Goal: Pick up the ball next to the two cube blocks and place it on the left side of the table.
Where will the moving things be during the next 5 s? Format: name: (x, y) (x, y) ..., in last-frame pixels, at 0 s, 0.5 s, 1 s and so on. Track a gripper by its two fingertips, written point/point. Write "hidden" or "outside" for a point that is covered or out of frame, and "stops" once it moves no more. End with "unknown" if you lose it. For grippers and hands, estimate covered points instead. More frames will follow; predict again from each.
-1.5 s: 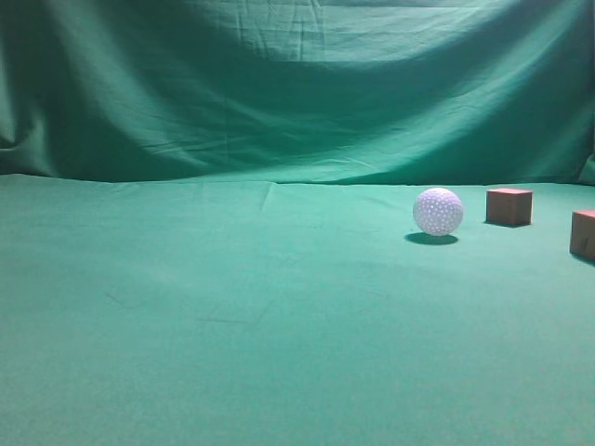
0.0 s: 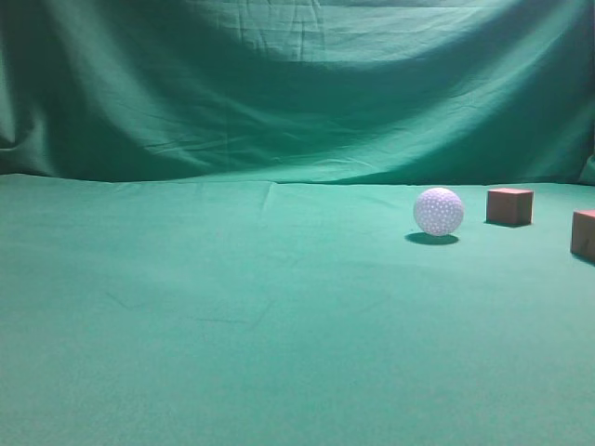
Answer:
white dimpled ball: (438, 212) (438, 212) (438, 212) (438, 212) (438, 212) (439, 212) (383, 129) (235, 157) (87, 185) (22, 201) (22, 201)
robot's right gripper: outside outside outside (463, 110)/(487, 111) (399, 183)/(460, 180) (401, 219)/(438, 216) (333, 108)/(362, 114) (77, 72)/(112, 82) outside/(15, 179) outside/(39, 183) (43, 2)/(60, 7)

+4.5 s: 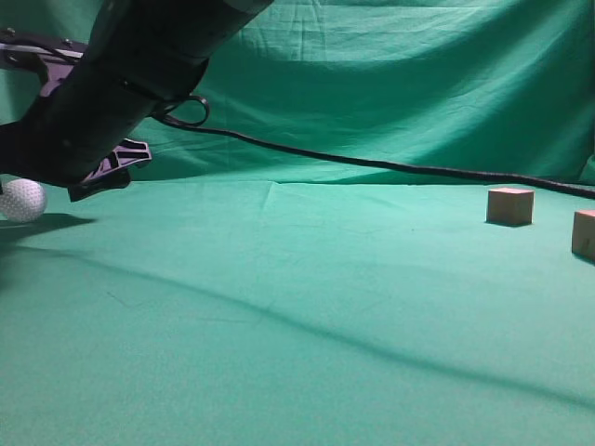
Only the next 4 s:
robot's right gripper: outside/(38, 183) (37, 9)/(59, 15) outside outside outside stops

